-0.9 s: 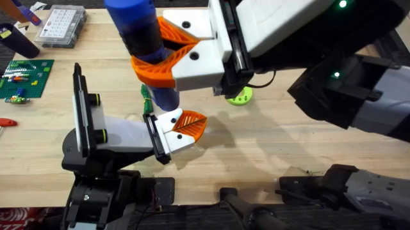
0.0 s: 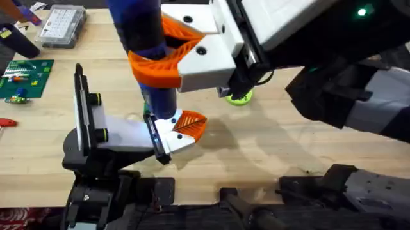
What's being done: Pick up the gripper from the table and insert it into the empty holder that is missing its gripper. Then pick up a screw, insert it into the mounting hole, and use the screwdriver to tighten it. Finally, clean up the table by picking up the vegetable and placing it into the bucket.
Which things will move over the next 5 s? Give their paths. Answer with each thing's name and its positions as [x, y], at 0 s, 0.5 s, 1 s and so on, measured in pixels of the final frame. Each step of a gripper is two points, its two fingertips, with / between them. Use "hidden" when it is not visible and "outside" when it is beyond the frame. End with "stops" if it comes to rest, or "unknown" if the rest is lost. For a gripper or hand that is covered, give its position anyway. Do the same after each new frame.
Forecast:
blue electric screwdriver: [145, 40] [145, 37] [146, 35] [145, 41] [146, 47] [149, 54] [152, 59] [152, 60] stops
robot's right gripper: [125, 49]/[125, 48] [123, 36]/[123, 36] [128, 54]/[127, 53] [128, 62]/[128, 62] [129, 57]/[129, 57] [132, 60]/[132, 60] [139, 69]/[139, 69] stops

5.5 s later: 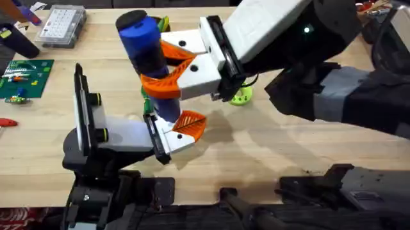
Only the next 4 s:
blue electric screwdriver: [151, 63] [161, 54] [171, 45] [196, 42] [244, 47] [283, 52] [291, 67] [286, 75] [286, 75]
robot's right gripper: [137, 71]/[137, 71] [125, 57]/[125, 57] [107, 15]/[107, 15] [189, 38]/[189, 38] [232, 54]/[232, 54] [272, 43]/[272, 42] [281, 67]/[281, 67] [274, 79]/[276, 71] [285, 63]/[296, 32]

